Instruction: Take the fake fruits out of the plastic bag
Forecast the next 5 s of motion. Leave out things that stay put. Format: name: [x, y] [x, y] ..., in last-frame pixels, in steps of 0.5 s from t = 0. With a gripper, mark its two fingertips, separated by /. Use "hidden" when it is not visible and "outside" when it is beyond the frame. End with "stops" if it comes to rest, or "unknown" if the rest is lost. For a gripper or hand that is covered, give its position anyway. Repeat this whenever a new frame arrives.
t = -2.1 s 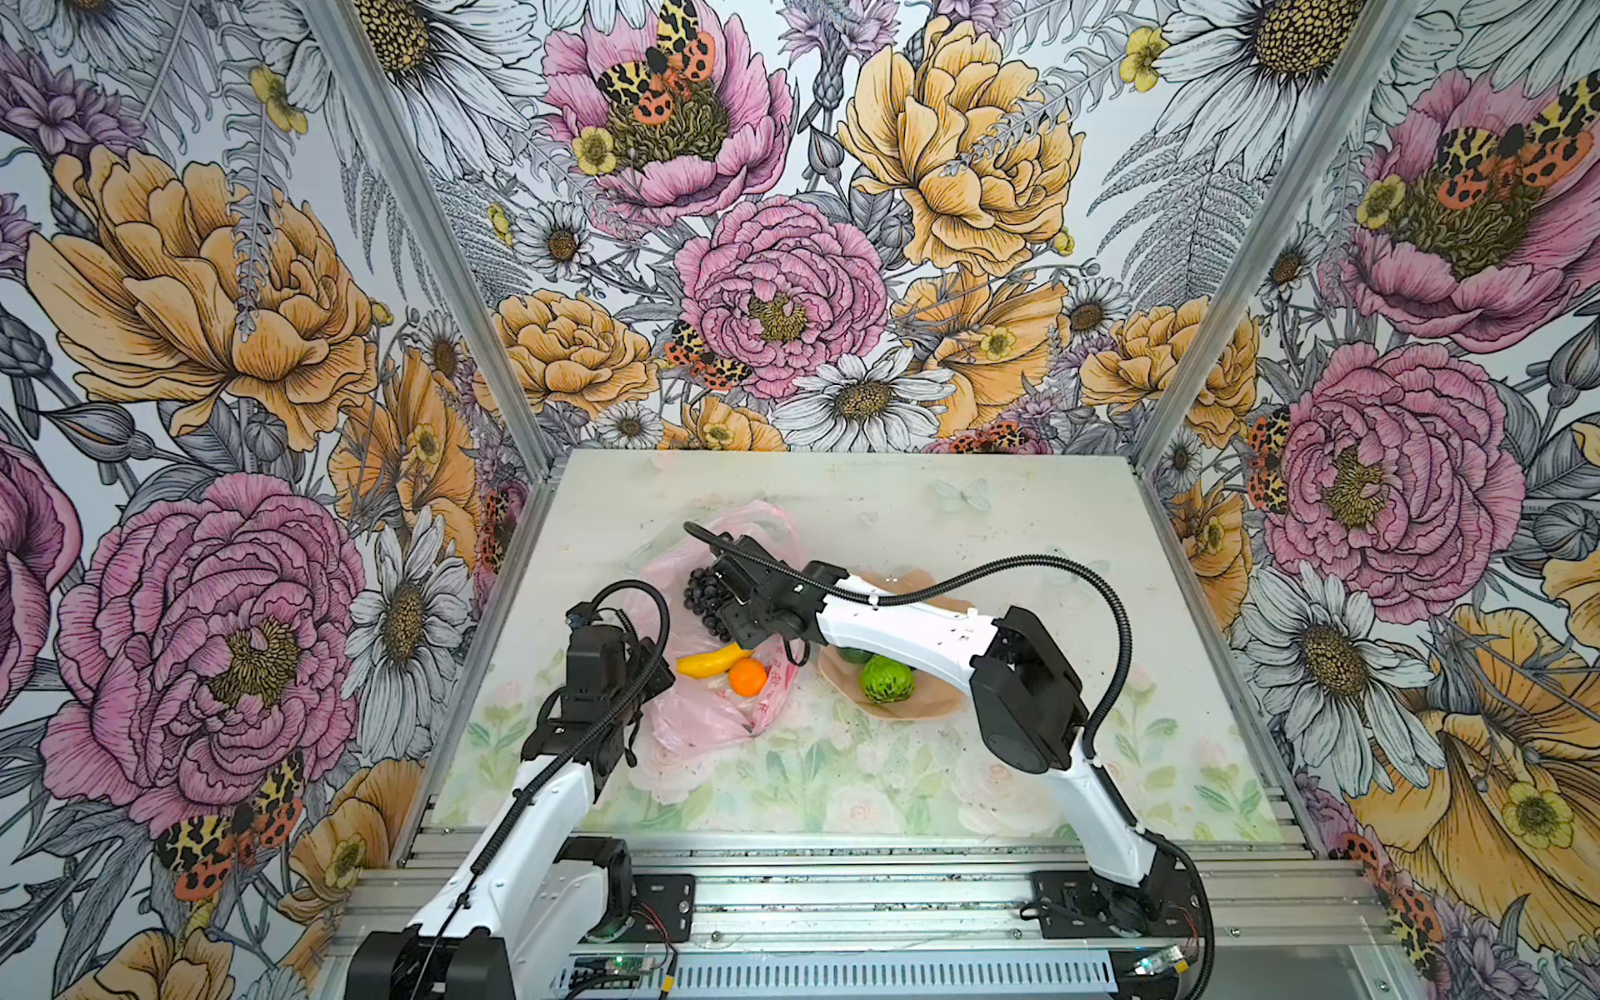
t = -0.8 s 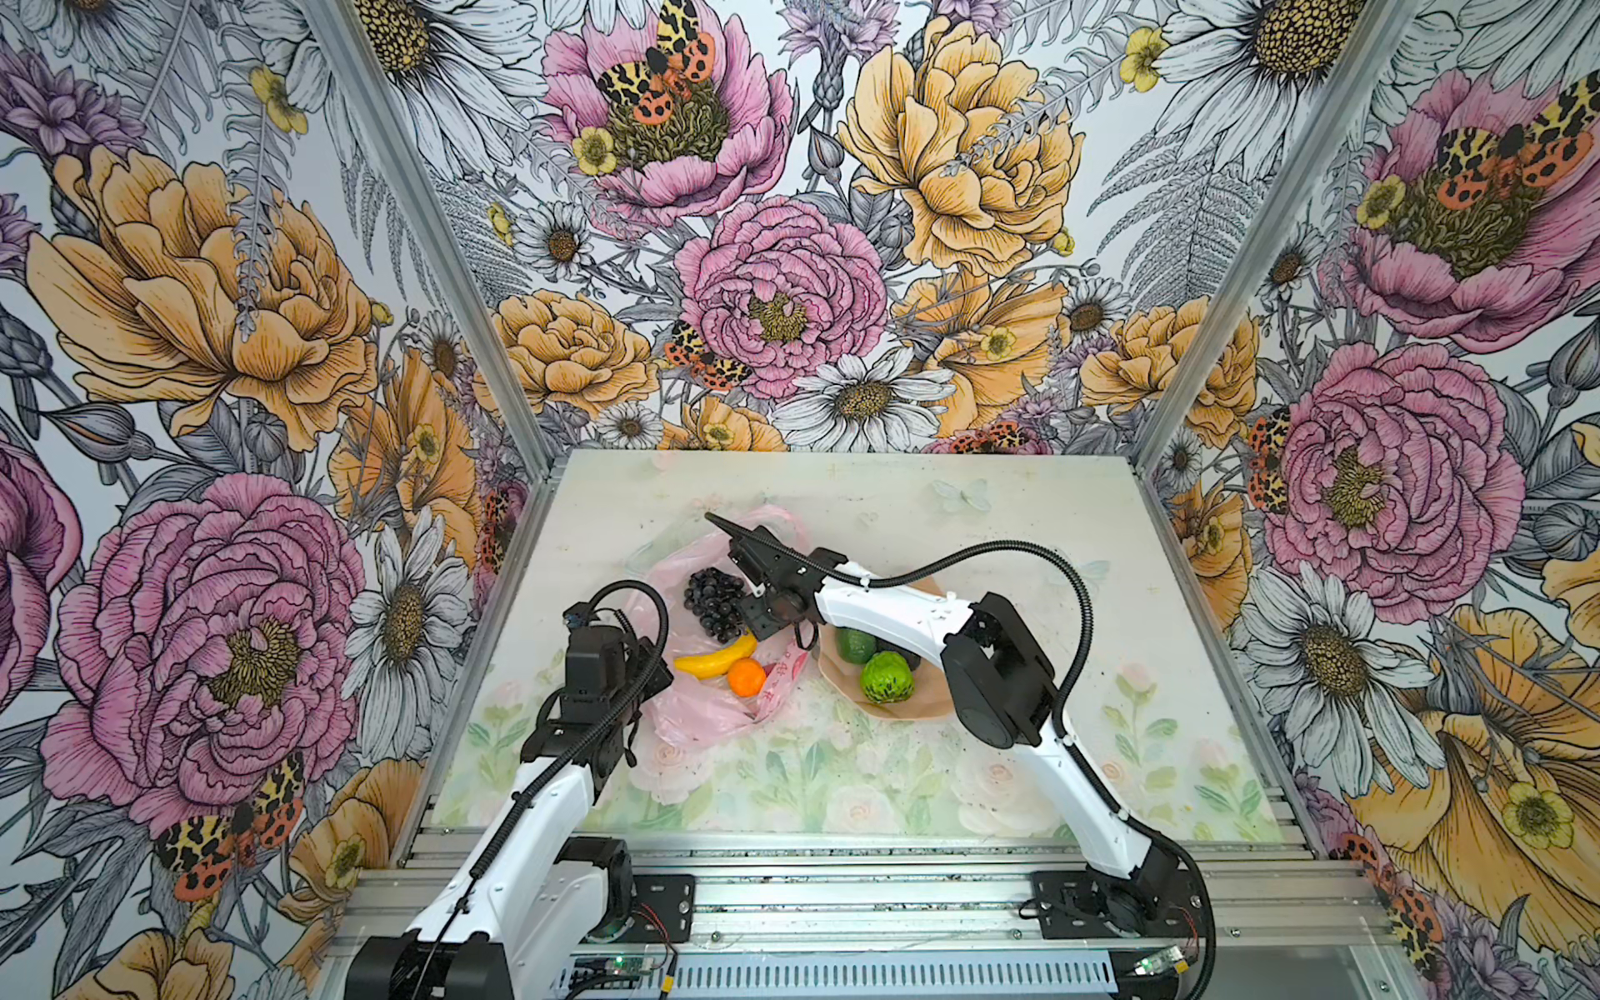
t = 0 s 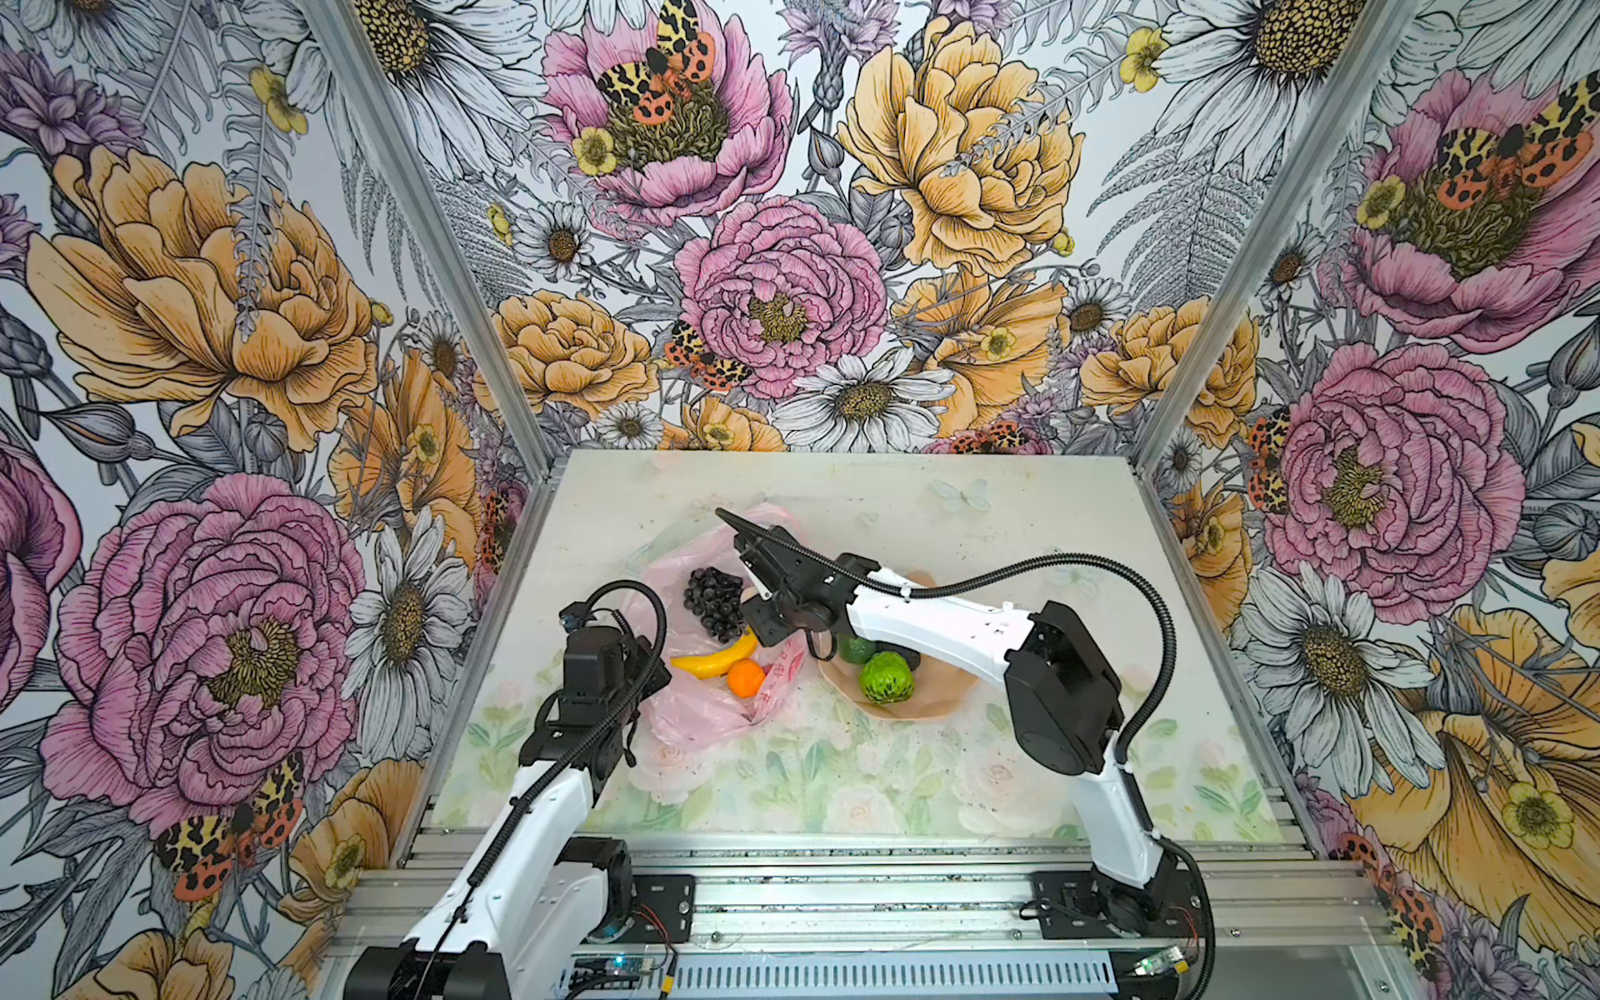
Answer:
beige fake pear: hidden hidden [904, 631] [930, 648] [928, 650] [928, 654] [930, 659] [930, 660] [926, 658] hidden hidden
right gripper: [763, 645]/[750, 618] [832, 648]/[842, 618] [894, 653]/[922, 622] [917, 667]/[947, 640] [915, 667]/[945, 640] [913, 672]/[947, 642] [921, 676]/[954, 646] [929, 689]/[955, 649] [924, 684]/[951, 648] [895, 668]/[907, 632] [850, 664]/[850, 627]

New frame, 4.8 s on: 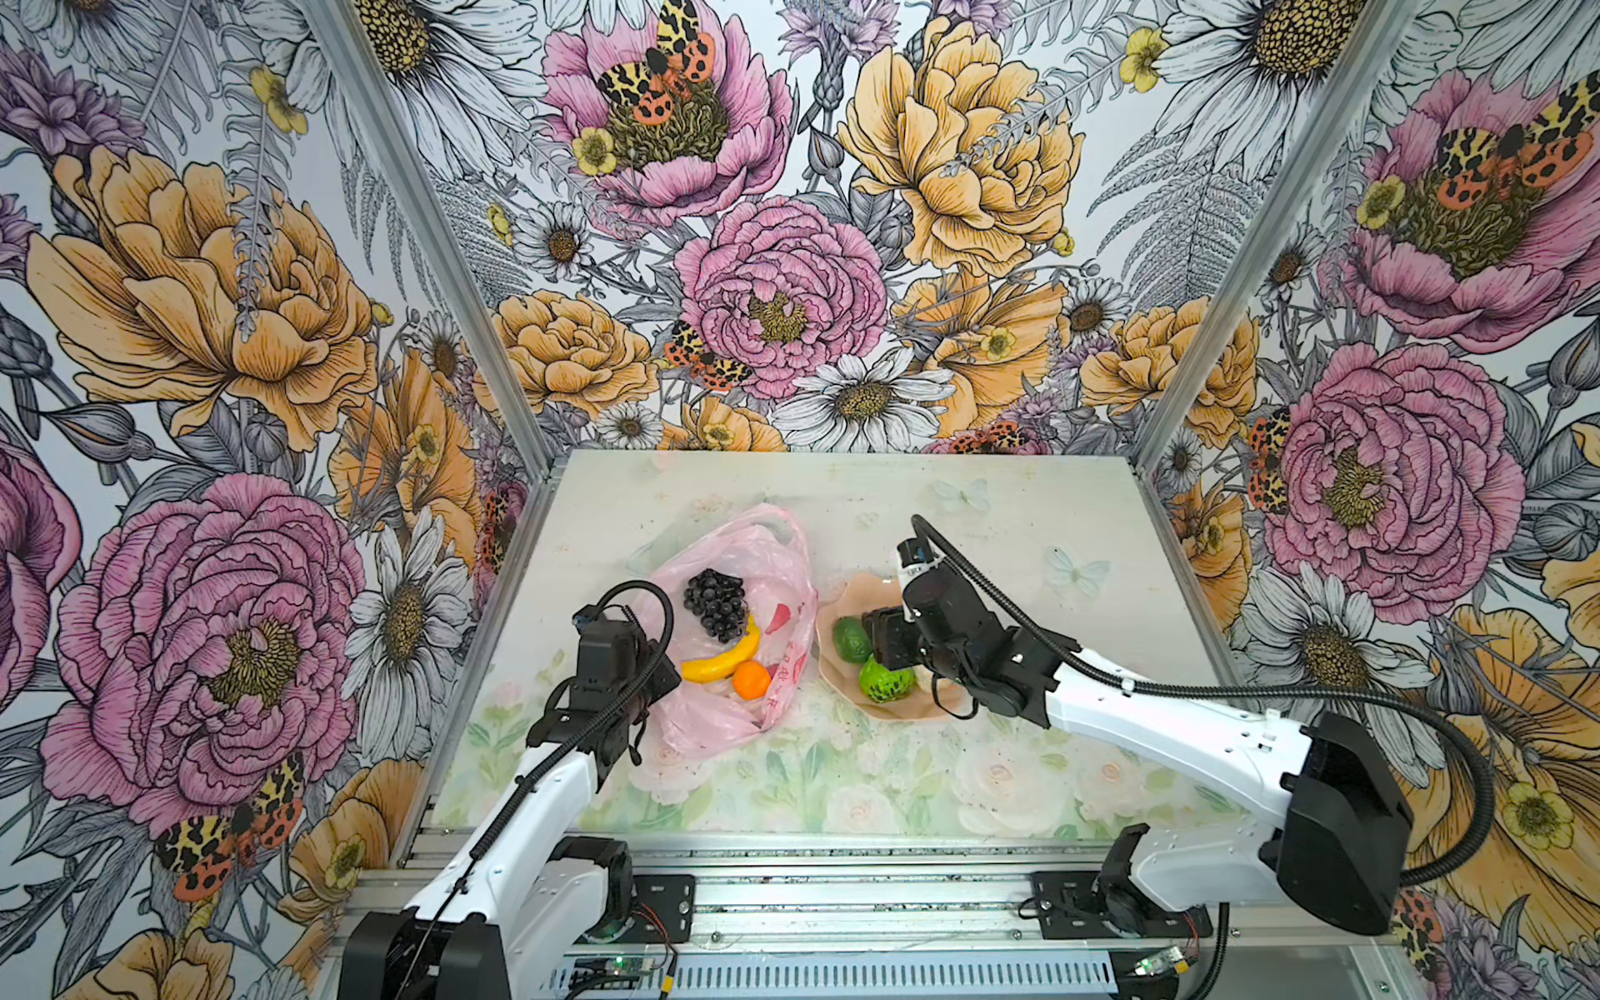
small fake orange: [750, 680] hidden hidden hidden hidden hidden hidden hidden [843, 628] [912, 623] [892, 632]
right gripper: [875, 657]/[875, 620] [811, 674]/[811, 639] [748, 690]/[748, 657] [739, 701]/[739, 666] [734, 699]/[734, 664] [743, 700]/[743, 667] [753, 688]/[753, 655] [779, 661]/[780, 627] [835, 645]/[838, 610] [905, 640]/[910, 605] [884, 650]/[887, 615]

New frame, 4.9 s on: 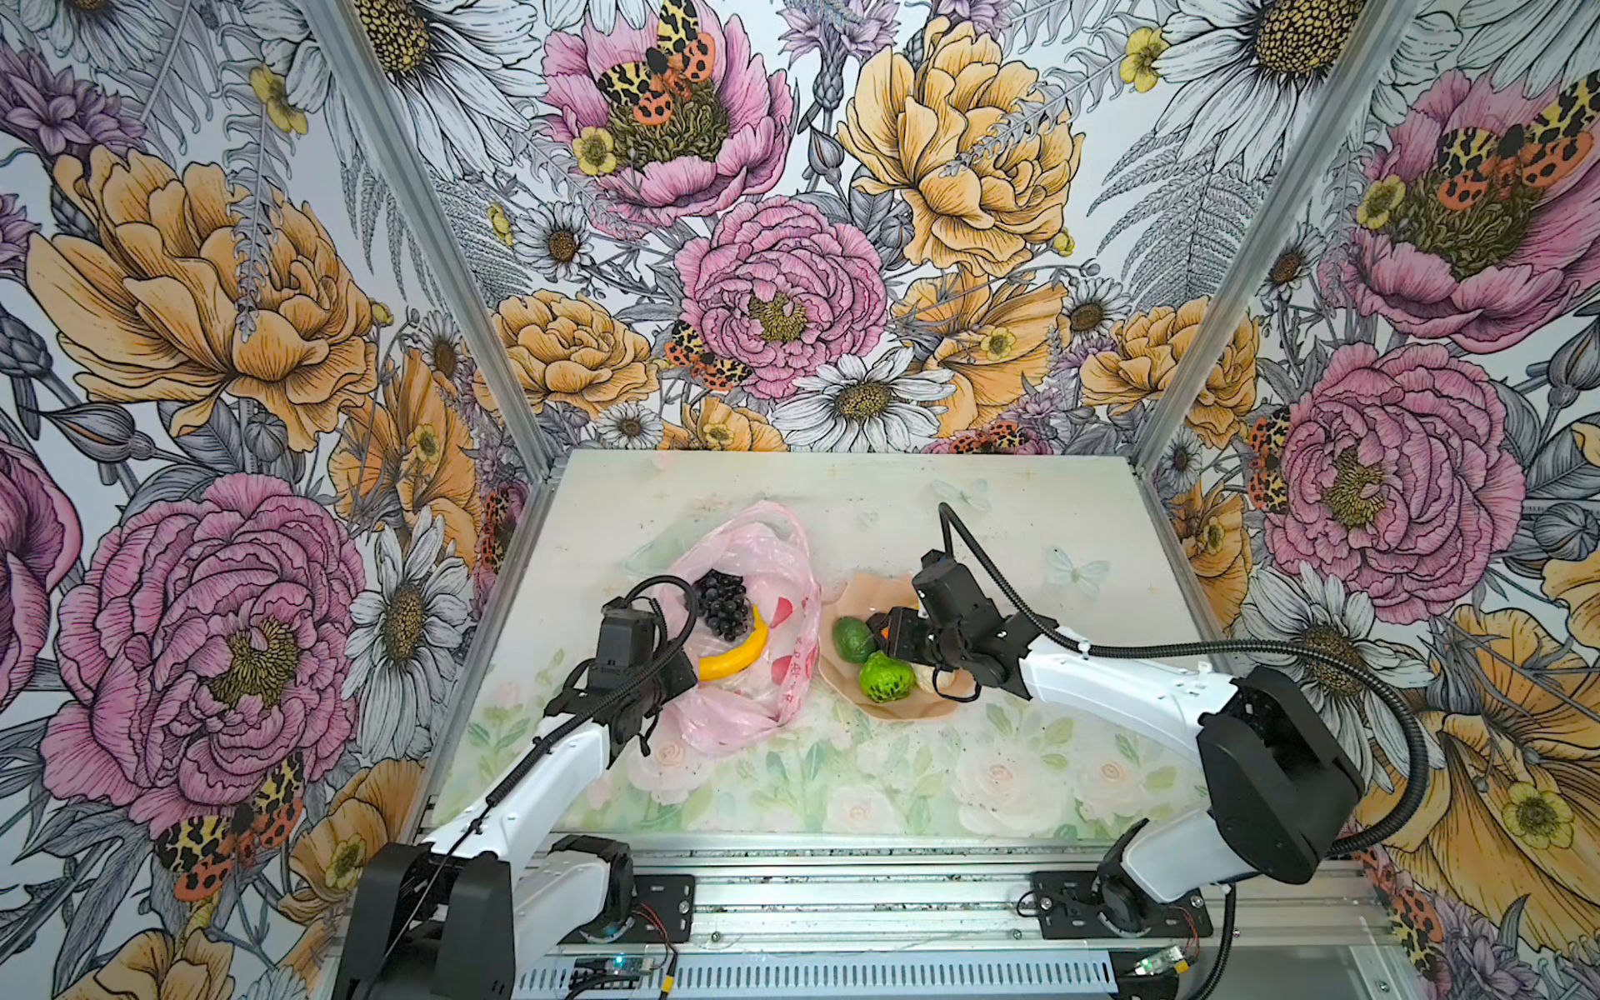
left gripper: [670, 687]/[677, 682] [670, 687]/[677, 682] [670, 687]/[677, 682] [670, 687]/[677, 682] [670, 687]/[677, 682] [670, 687]/[677, 682] [668, 683]/[675, 678] [661, 669]/[669, 664] [655, 655]/[663, 650] [652, 660]/[660, 655] [655, 707]/[663, 702]
right gripper: [885, 650]/[888, 615] [883, 650]/[885, 615] [883, 652]/[883, 612] [883, 649]/[884, 609] [879, 642]/[881, 603] [878, 643]/[878, 606] [860, 651]/[859, 614] [800, 671]/[796, 633] [740, 690]/[732, 652] [745, 710]/[735, 672] [750, 675]/[748, 640]

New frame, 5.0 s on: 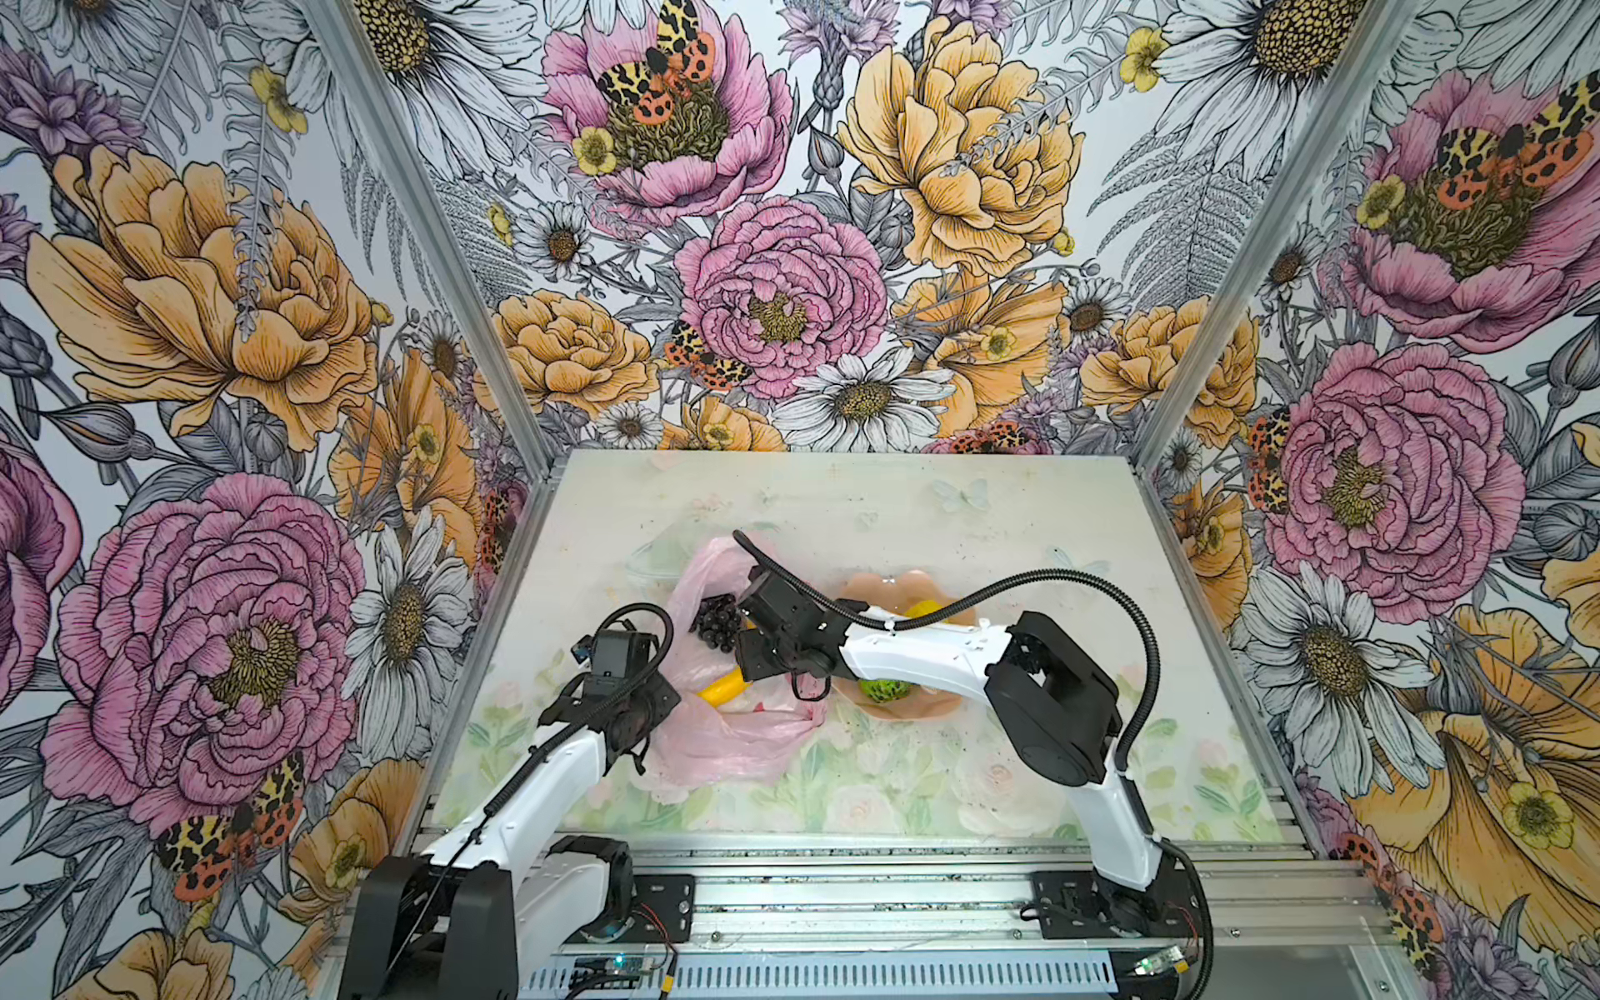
yellow fake banana: [743, 670] [746, 674] [758, 678] [763, 678] [768, 665] [781, 646] [803, 631] [891, 627] [948, 665] [945, 677] [945, 680]
right gripper: [750, 675]/[748, 640] [752, 673]/[748, 642] [758, 671]/[748, 644] [762, 668]/[749, 643] [769, 655]/[755, 631] [786, 635]/[771, 613] [812, 616]/[797, 596] [906, 614]/[892, 592] [963, 647]/[948, 630] stops

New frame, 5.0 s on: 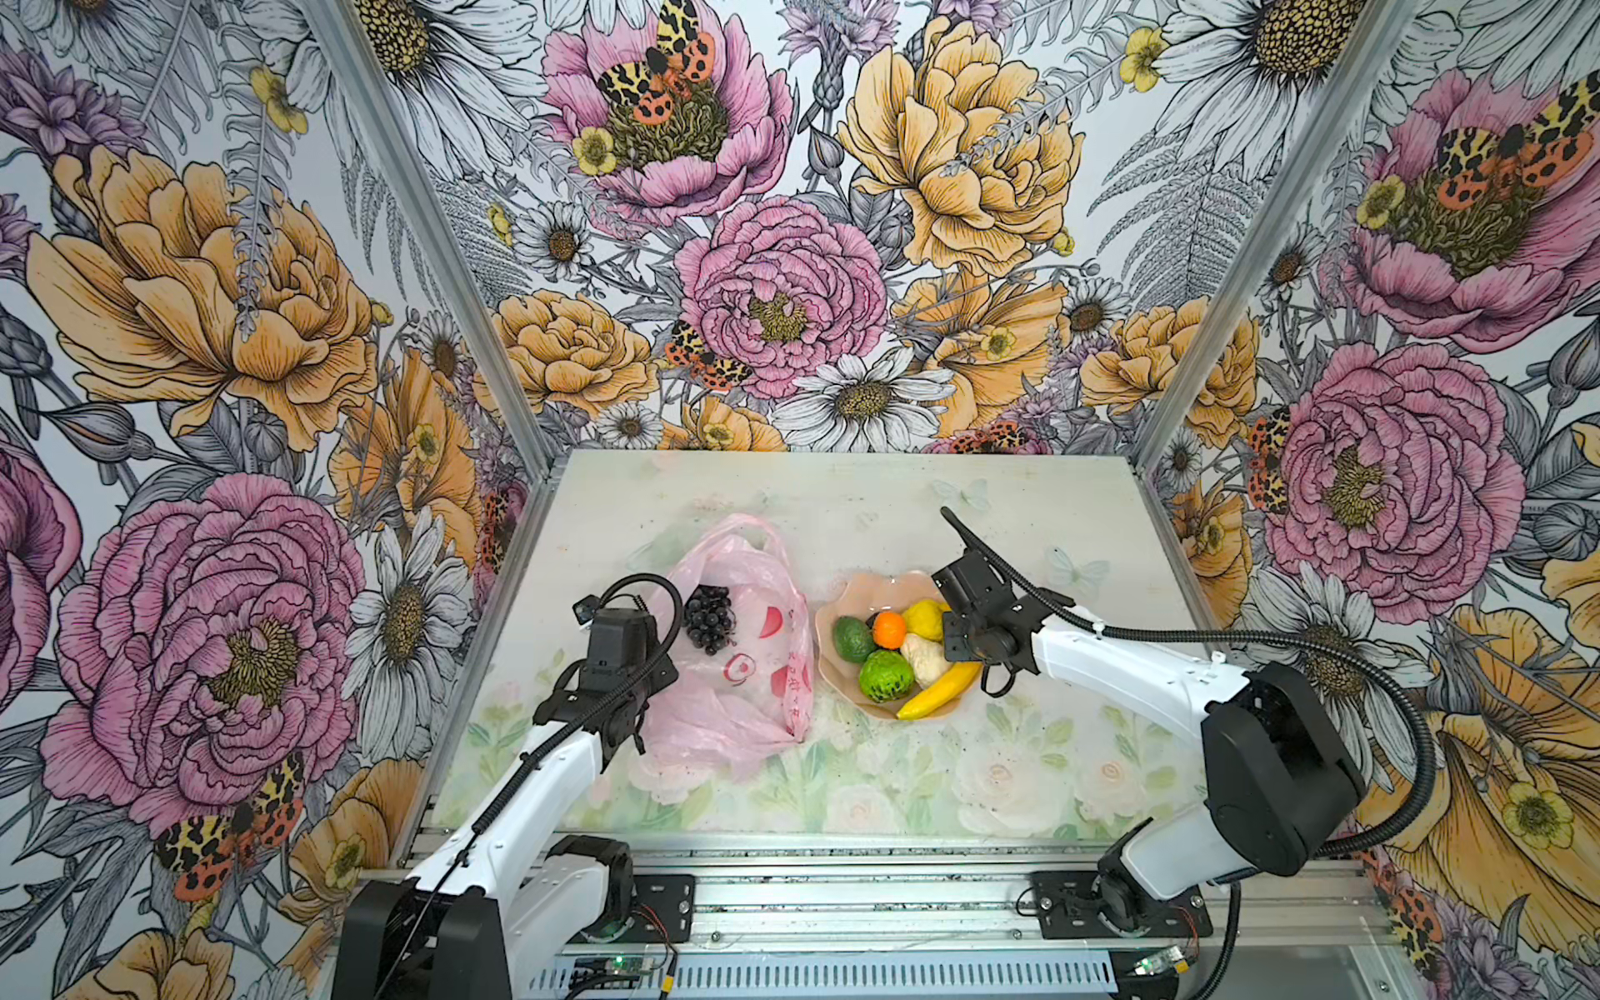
left gripper: [652, 687]/[660, 682] [652, 687]/[660, 682] [652, 687]/[660, 682] [660, 705]/[667, 700] [666, 720]/[673, 715] [668, 725]/[675, 720] [670, 730]/[677, 725] [670, 730]/[677, 725] [670, 730]/[677, 725] [668, 726]/[675, 721] [662, 711]/[669, 706]
right gripper: [965, 660]/[948, 642] [967, 660]/[945, 642] [964, 654]/[939, 634] [880, 645]/[862, 615] [805, 643]/[794, 605] [772, 650]/[767, 613] [740, 657]/[740, 620] [736, 657]/[736, 622] [735, 653]/[735, 627] stops

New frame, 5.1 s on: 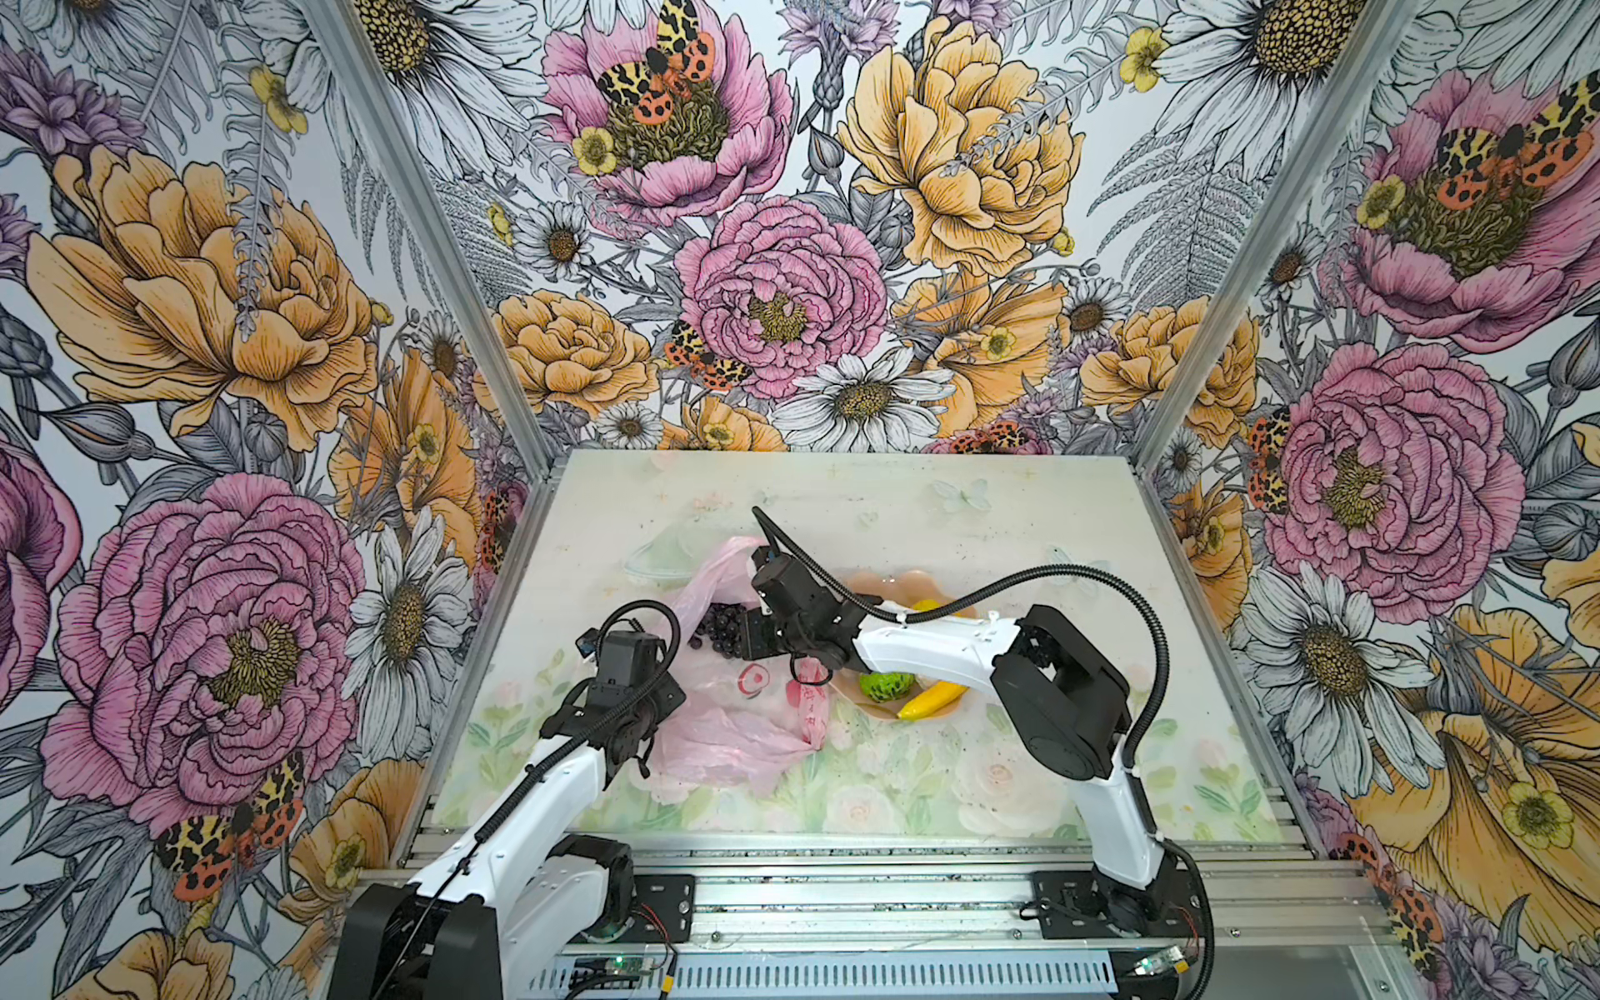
dark fake grape bunch: [725, 627] [740, 614] [754, 600] [789, 586] [821, 587] [844, 598] [852, 599] [860, 596] [866, 595] stops
right gripper: [743, 642]/[743, 623] [756, 628]/[754, 608] [770, 613]/[765, 593] [807, 598]/[803, 578] [838, 595]/[833, 575] [857, 595]/[852, 575] [875, 590]/[872, 570] [897, 592]/[895, 571] [911, 594]/[909, 573] [922, 597]/[919, 575] [940, 600]/[943, 562]

